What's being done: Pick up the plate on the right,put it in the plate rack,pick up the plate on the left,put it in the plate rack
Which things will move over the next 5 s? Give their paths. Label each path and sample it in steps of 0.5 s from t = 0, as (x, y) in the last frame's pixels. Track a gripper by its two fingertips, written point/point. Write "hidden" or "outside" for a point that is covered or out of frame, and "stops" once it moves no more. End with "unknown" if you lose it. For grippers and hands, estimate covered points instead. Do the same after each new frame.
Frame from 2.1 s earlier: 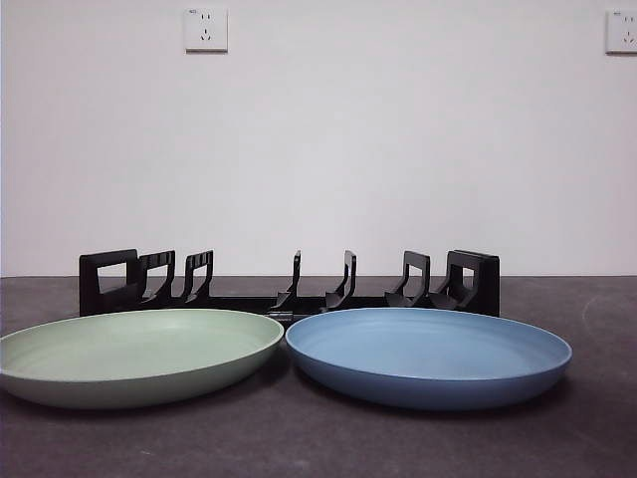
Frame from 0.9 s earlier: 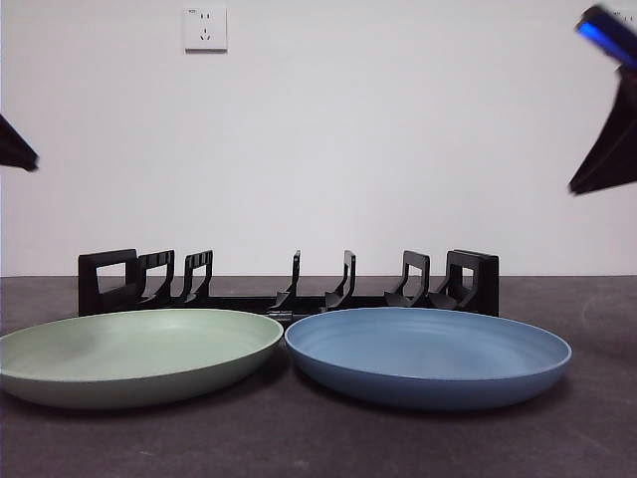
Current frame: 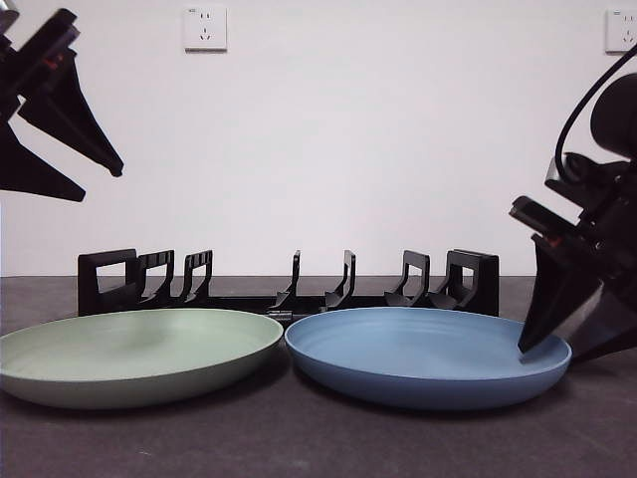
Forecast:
blue plate: (428, 358) (439, 324) (455, 273) (471, 229) (454, 207) (443, 97) (278, 112) (198, 167) (180, 211) (183, 223) (183, 224)
left gripper: (119, 172)/(84, 196) (179, 132)/(154, 158) (327, 119)/(312, 141) (350, 227)/(346, 268) (381, 227)/(374, 259) (484, 23)/(468, 42) (304, 42)/(294, 49) (211, 106)/(201, 107) (195, 157)/(185, 157) (174, 94)/(150, 114) outside
right gripper: (523, 349)/(563, 363) (543, 320)/(552, 328) (559, 265)/(568, 272) (567, 215)/(577, 222) (585, 171)/(595, 179) (582, 45)/(617, 68) (598, 42)/(635, 62) (596, 47)/(634, 67) (596, 48)/(634, 68) (511, 87)/(542, 116) (348, 200)/(378, 228)

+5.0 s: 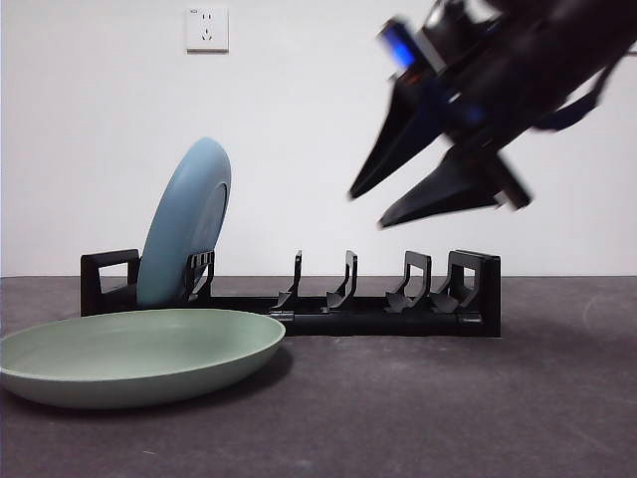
green plate: (139, 358) (139, 359) (132, 360) (247, 243) (312, 170) (367, 154) (458, 126) (381, 96) (336, 114) (330, 167) (328, 192)
left gripper: outside outside outside outside (350, 129)/(327, 150) (411, 136)/(396, 167) (525, 69)/(507, 90) (418, 12)/(407, 13) (353, 42)/(343, 44) (346, 110)/(336, 112) (347, 140)/(337, 142)
right gripper: (351, 195)/(381, 224) (262, 313)/(297, 327) (261, 350)/(273, 352) (374, 226)/(383, 230) (434, 147)/(444, 151) (443, 137)/(453, 141) outside outside outside outside outside

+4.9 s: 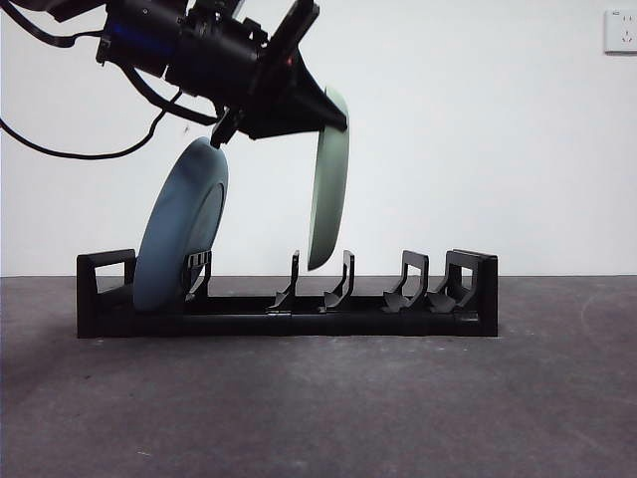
green plate: (328, 179) (326, 222) (339, 233) stops
left gripper: (346, 125)/(336, 127) (349, 177)/(338, 178) (350, 197)/(330, 207) (325, 109)/(291, 121) outside outside outside outside outside outside outside

